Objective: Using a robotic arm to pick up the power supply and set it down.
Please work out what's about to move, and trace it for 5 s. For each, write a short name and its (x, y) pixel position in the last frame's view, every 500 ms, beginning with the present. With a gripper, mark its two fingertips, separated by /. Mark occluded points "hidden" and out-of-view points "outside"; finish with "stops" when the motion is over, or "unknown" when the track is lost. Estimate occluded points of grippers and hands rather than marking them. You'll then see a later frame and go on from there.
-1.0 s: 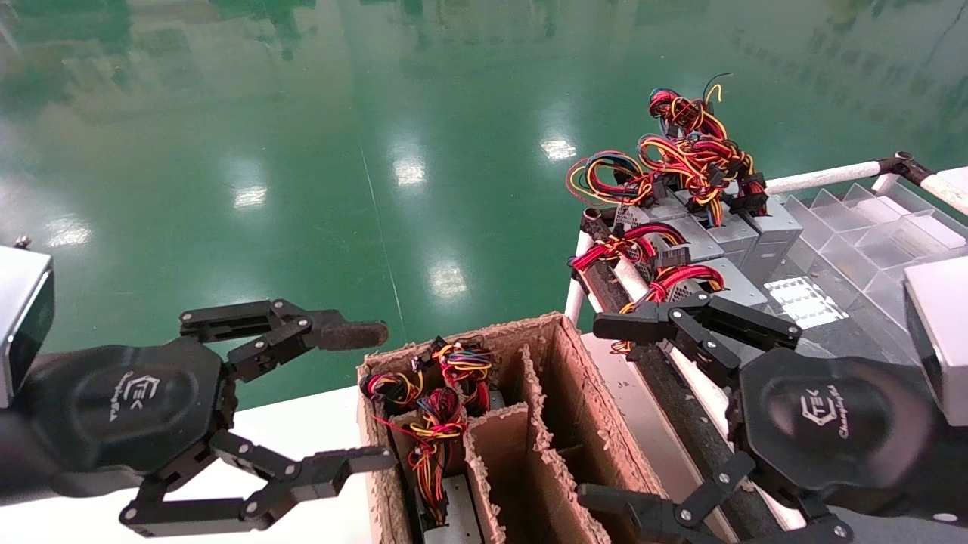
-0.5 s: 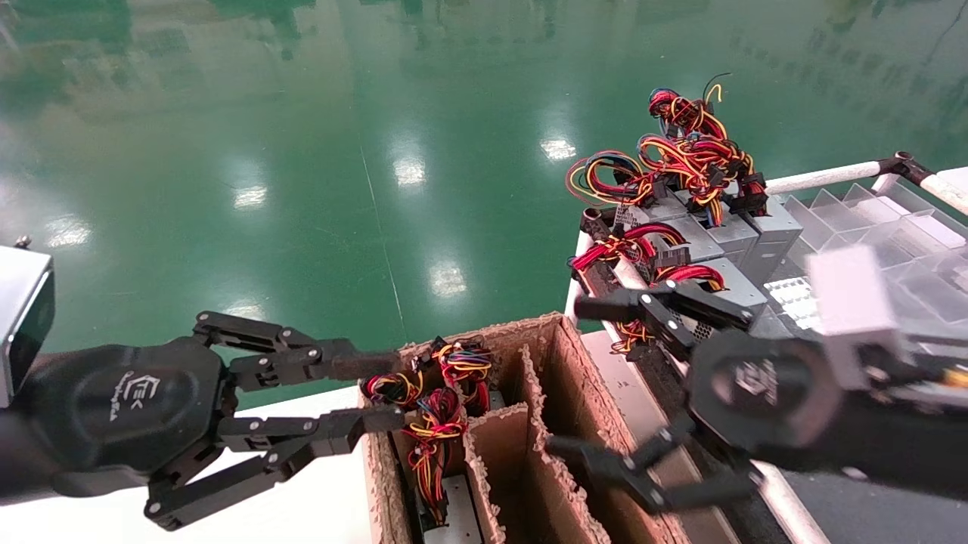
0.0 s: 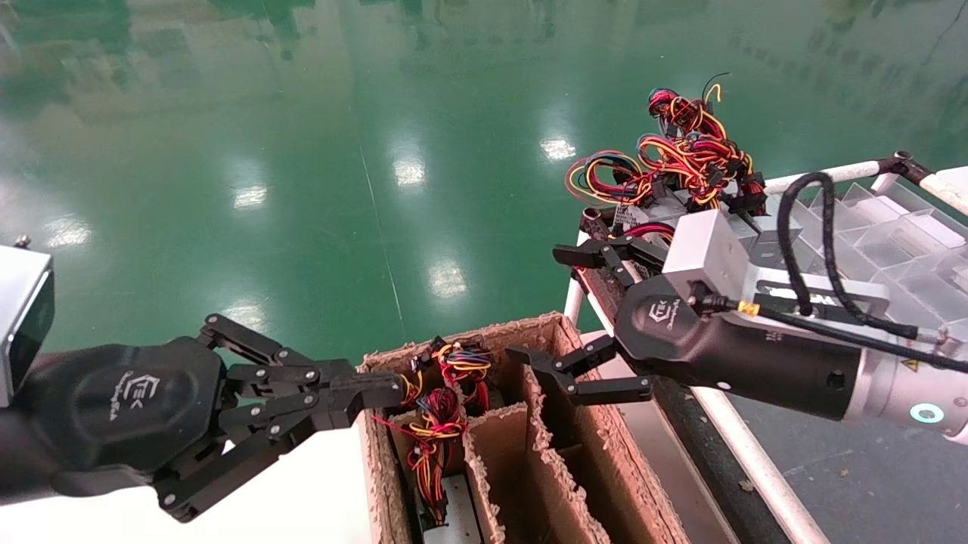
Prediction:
gray power supply with colored cables: (470, 416) (470, 416) (470, 415) (470, 414) (470, 413) (517, 333) (564, 254) (611, 175) (829, 106) (900, 230) (842, 247)
robot's left gripper: (403, 400)/(402, 381) (403, 401)/(402, 380) (400, 428)/(396, 356) (386, 467)/(380, 329) (376, 483)/(370, 319) stops
robot's right gripper: (524, 359)/(555, 287) (480, 370)/(508, 308) (470, 374)/(495, 315) (469, 371)/(488, 325) (469, 365)/(478, 342) (476, 341)/(479, 333) (523, 232)/(527, 226) (684, 18)/(690, 12) outside outside (906, 170)/(913, 165)

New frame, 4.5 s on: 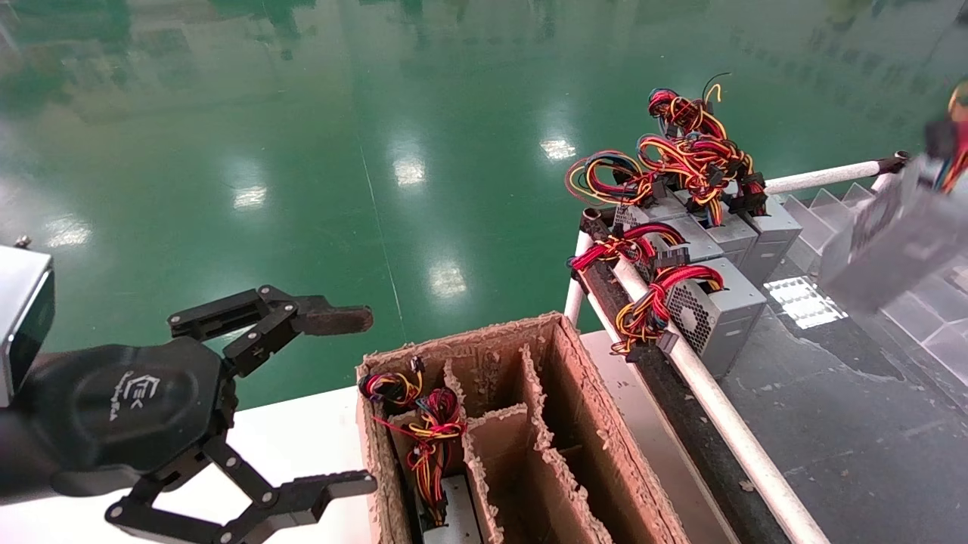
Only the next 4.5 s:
gray power supply with colored cables: (900, 230) (842, 247) (784, 264) (756, 272) (747, 276) stops
robot's right gripper: outside (906, 170)/(913, 165) (821, 171)/(826, 167) (791, 168)/(797, 163) (788, 183)/(803, 170) (787, 175)/(823, 146) (727, 217)/(772, 168) (672, 279)/(709, 212) (630, 374)/(652, 281) (612, 499)/(615, 367)

